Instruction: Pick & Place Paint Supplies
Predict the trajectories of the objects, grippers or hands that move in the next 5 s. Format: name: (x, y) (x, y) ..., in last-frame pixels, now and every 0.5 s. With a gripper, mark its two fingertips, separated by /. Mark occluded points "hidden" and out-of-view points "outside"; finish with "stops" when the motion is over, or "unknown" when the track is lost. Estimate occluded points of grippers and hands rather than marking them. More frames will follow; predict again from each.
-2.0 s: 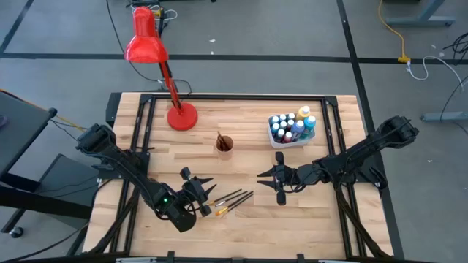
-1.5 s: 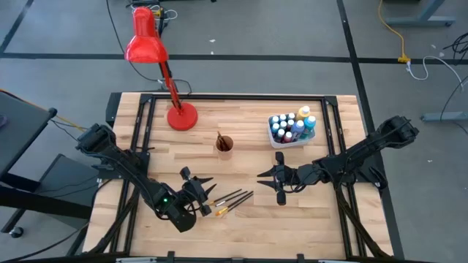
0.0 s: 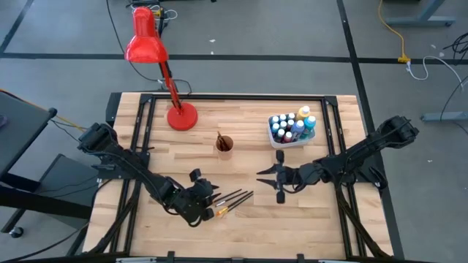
thin dark-handled paintbrush: (225, 197) (225, 197) (225, 197) (225, 197) (225, 197) (225, 197) (225, 193) (239, 192) (237, 160) hidden hidden
robot's left gripper: (219, 187)/(221, 194) (219, 188)/(221, 194) (221, 194)/(222, 201) (212, 197)/(213, 203) (206, 206)/(207, 211) (203, 202)/(205, 208) (206, 201)/(206, 202) (218, 196)/(218, 196) (223, 156)/(223, 156) (206, 129)/(206, 129) (207, 137)/(206, 137)
robot's right gripper: (256, 179)/(256, 174) (255, 179)/(254, 173) (260, 200)/(257, 189) (256, 208)/(254, 199) stops

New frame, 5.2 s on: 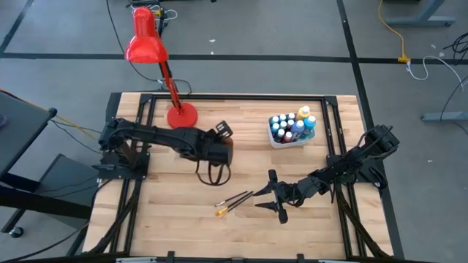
paintbrush with silver ferrule: (231, 199) (231, 199) (231, 199) (231, 197) (230, 195) (230, 192) (228, 190) (227, 188) (227, 188) (227, 190) (230, 197)
robot's left gripper: (215, 135)/(214, 136) (223, 135)/(222, 137) (226, 147)/(226, 150) (219, 185)/(220, 188) (218, 198)/(219, 202) (216, 197)/(217, 200) (216, 195)/(217, 198) (210, 187)/(212, 195) (210, 187)/(211, 192) (211, 188)/(211, 188) (214, 193)/(214, 193)
robot's right gripper: (255, 205)/(253, 196) (255, 205)/(253, 196) (255, 206)/(253, 197) (246, 205)/(245, 195) (241, 200)/(241, 191) (240, 193)/(239, 186) (240, 189)/(240, 188) (240, 189)/(240, 188) (239, 189)/(239, 189) (238, 189)/(238, 188) (240, 194)/(239, 188)

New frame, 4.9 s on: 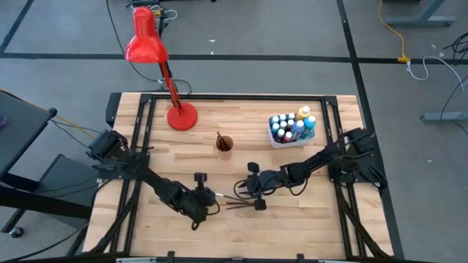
paintbrush with silver ferrule: (230, 197) hidden hidden hidden hidden hidden hidden hidden (223, 143) stops
robot's left gripper: (214, 193)/(214, 193) (216, 177)/(216, 177) (217, 139)/(217, 139) (214, 135)/(214, 135) (226, 135)/(224, 137) (230, 134)/(229, 136) (231, 135)/(230, 138) (232, 142)/(231, 144) (226, 176)/(226, 179) (222, 204)/(223, 207) (217, 198)/(217, 200)
robot's right gripper: (239, 193)/(238, 188) (248, 194)/(247, 187) (255, 187)/(255, 181) (254, 187)/(254, 180) (244, 195)/(243, 189) (241, 207)/(241, 200) (234, 207)/(235, 201) (235, 206)/(235, 203) (234, 205)/(234, 205) (233, 206)/(233, 204) (231, 204)/(231, 202)

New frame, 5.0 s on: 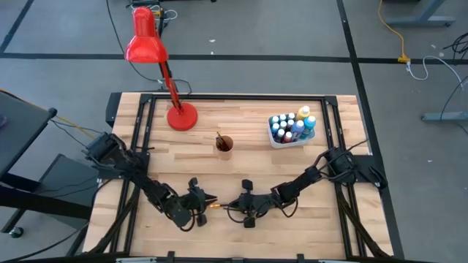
wide yellow-bristled paintbrush: (230, 206) (229, 204) (229, 203) (229, 203) (229, 203) (233, 199) (231, 162) (222, 145) hidden hidden hidden
robot's left gripper: (217, 198)/(217, 200) (217, 199)/(218, 204) (212, 199)/(213, 208) (211, 202)/(212, 208) (210, 203)/(210, 203) (214, 197)/(214, 198) (212, 161)/(212, 162) (207, 127)/(206, 127) (206, 127)/(206, 127) (218, 130)/(216, 131) (224, 128)/(221, 132)
robot's right gripper: (231, 204)/(231, 202) (231, 204)/(231, 203) (230, 203)/(230, 202) (230, 202)/(230, 201) (230, 202)/(230, 201) (235, 201)/(235, 193) (258, 178)/(260, 170) (259, 184)/(260, 176) stops

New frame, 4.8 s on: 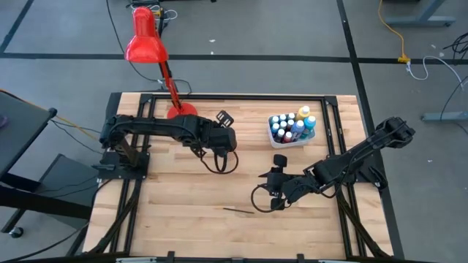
slim black paintbrush: (236, 210) (236, 210) (236, 210) (236, 211) (235, 212) (235, 211) (237, 207) (238, 204) (239, 202) stops
robot's left gripper: (220, 131)/(218, 132) (231, 127)/(230, 134) (230, 146)/(230, 153) (208, 150)/(209, 155) (222, 183)/(223, 187) (222, 196)/(222, 199) stops
robot's right gripper: (258, 184)/(259, 176) (254, 186)/(255, 177) (241, 214)/(241, 207) (238, 217)/(238, 212) (237, 214)/(238, 208) (237, 210)/(237, 209) (236, 211)/(236, 210) (238, 207)/(238, 206) (242, 201)/(242, 201) stops

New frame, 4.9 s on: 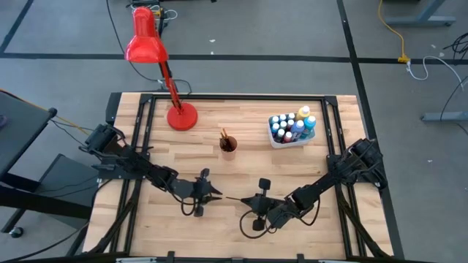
thin dark-handled paintbrush: (227, 142) (227, 142) (227, 142) (227, 142) (227, 142) (228, 141) (233, 140) (234, 140) stops
paintbrush with silver ferrule: (227, 143) (227, 143) (227, 143) (227, 143) (227, 143) (228, 143) (233, 142) (234, 141) stops
wide yellow-bristled paintbrush: (227, 139) (227, 139) (227, 139) (227, 139) (227, 139) (228, 138) (233, 137) (234, 137) stops
slim black paintbrush: (238, 199) (238, 198) (235, 199) (200, 168) (213, 148) (224, 137) (230, 137) (232, 138) (234, 138) stops
terracotta brush cup: (228, 148) (228, 148) (228, 148) (228, 148) (228, 148) (230, 148) (234, 146) (236, 146) stops
robot's left gripper: (222, 195)/(222, 199) (222, 195)/(222, 195) (221, 197)/(221, 197) (212, 167)/(212, 167) (211, 132)/(211, 132) (210, 133)/(210, 134) (224, 132)/(223, 133) (229, 132)/(227, 135) (229, 131)/(229, 137) (222, 141)/(224, 146) (214, 142)/(215, 148)
robot's right gripper: (241, 199)/(241, 199) (241, 201)/(242, 198) (247, 201)/(249, 192) (248, 198)/(251, 188) (247, 199)/(250, 188) (243, 193)/(245, 183) (241, 196)/(243, 185) (240, 188)/(243, 178) stops

